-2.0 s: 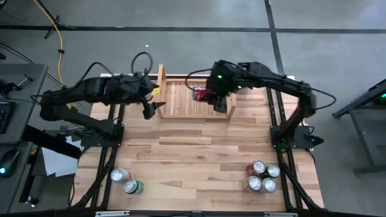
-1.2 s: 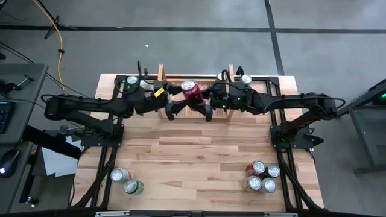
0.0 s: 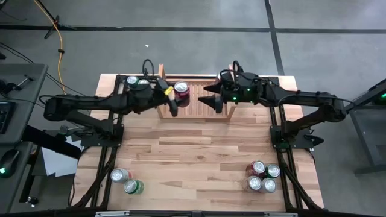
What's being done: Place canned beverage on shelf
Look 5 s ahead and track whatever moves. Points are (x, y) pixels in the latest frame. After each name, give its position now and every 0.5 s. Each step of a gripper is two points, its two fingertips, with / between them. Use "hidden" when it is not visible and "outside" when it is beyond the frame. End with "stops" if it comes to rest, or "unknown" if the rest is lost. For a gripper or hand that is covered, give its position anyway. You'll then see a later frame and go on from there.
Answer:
dark red soda can: (182, 94) (194, 96) (198, 97) (198, 97) (199, 97) (199, 97) (200, 97) (201, 98) (201, 99) (206, 96) (216, 91)
robot's left gripper: (183, 86)/(189, 95) (198, 89)/(203, 100) (199, 89)/(204, 100) (198, 88)/(204, 99) (198, 88)/(204, 99) (198, 88)/(204, 100) (200, 87)/(206, 99) (201, 88)/(206, 99) (203, 90)/(208, 102) (199, 93)/(204, 107) (179, 93)/(185, 106)
robot's right gripper: (198, 99)/(203, 89) (195, 100)/(203, 90) (195, 98)/(205, 88) (199, 90)/(210, 81) (194, 97)/(205, 88) (194, 98)/(204, 89) (196, 96)/(207, 87) (194, 99)/(205, 90) (195, 100)/(203, 93) (200, 97)/(208, 90) (211, 86)/(220, 79)

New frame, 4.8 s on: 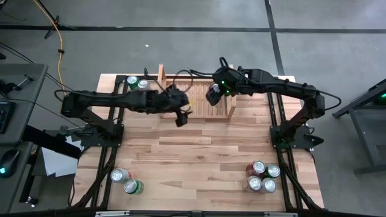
robot's left gripper: (186, 98)/(191, 111) (162, 87)/(168, 96) (155, 85)/(161, 93) (155, 85)/(161, 94) (155, 85)/(161, 93) (155, 85)/(161, 93) (155, 85)/(161, 93) (156, 86)/(161, 94) (156, 86)/(161, 94) (157, 87)/(163, 95) (158, 87)/(164, 96)
robot's right gripper: (209, 92)/(218, 85) (210, 87)/(219, 80) (208, 85)/(216, 80) (208, 96)/(211, 86) (213, 96)/(215, 87) (213, 96)/(215, 86) (215, 96)/(218, 85) (208, 87)/(211, 76) (206, 91)/(207, 89) (206, 92)/(206, 91) (208, 92)/(208, 92)

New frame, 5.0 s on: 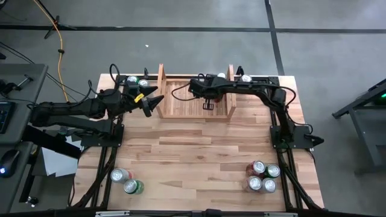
robot's right gripper: (208, 92)/(208, 92) (213, 90)/(213, 90) (212, 88)/(212, 88) (216, 107)/(216, 107) (221, 100)/(221, 100) (223, 97)/(223, 97) (223, 95)/(223, 95) (223, 95)/(223, 95) (225, 99)/(225, 99) (218, 112)/(218, 112) (209, 94)/(209, 94)

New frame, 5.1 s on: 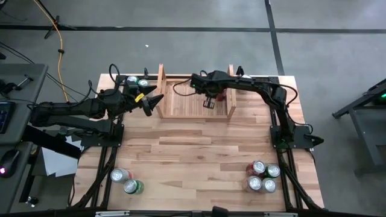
robot's right gripper: (212, 93)/(212, 93) (213, 92)/(213, 92) (205, 88)/(205, 88) (221, 99)/(221, 99) (224, 97)/(224, 97) (224, 98)/(224, 96) stops

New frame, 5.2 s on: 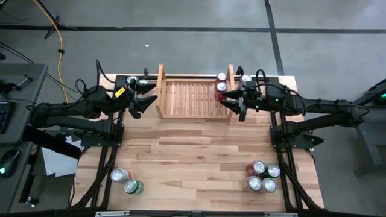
dark red soda can: (256, 168) (256, 168) (256, 168) (256, 168) (256, 168) (252, 162) (232, 141) (203, 121) (194, 123) stops
robot's left gripper: (157, 85)/(158, 96) (157, 85)/(158, 96) (157, 87)/(159, 97) (157, 87)/(159, 97) (157, 87)/(159, 97) (157, 86)/(159, 97) (162, 85)/(166, 98) (181, 107)/(181, 121) (191, 118)/(191, 131) (193, 122)/(192, 133) (192, 122)/(191, 133)
robot's right gripper: (220, 102)/(221, 95) (226, 114)/(230, 104) (254, 151)/(266, 146) (252, 164)/(266, 162) (252, 170)/(265, 166) (252, 170)/(263, 166) (229, 144)/(237, 136) (205, 120)/(208, 110) (198, 128)/(199, 116) stops

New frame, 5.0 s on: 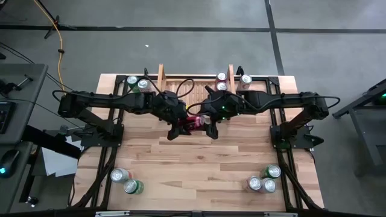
dark red soda can: (194, 123) (194, 122) (193, 115) (187, 103) (189, 107) (198, 107) (207, 107) (217, 106) (219, 105) stops
robot's left gripper: (192, 122)/(191, 133) (192, 119)/(192, 130) (190, 112)/(190, 124) (186, 101)/(187, 113) (191, 105)/(191, 117) (191, 105)/(191, 117) (176, 96)/(177, 112) (168, 90)/(169, 102) stops
robot's right gripper: (195, 128)/(196, 116) (196, 127)/(197, 116) (195, 120)/(198, 105) (193, 112)/(196, 97) (192, 117)/(192, 102) (191, 116)/(192, 103) (207, 117)/(209, 105) (213, 107)/(219, 97) (216, 104)/(222, 96) (220, 108)/(220, 98) (220, 107)/(220, 97)

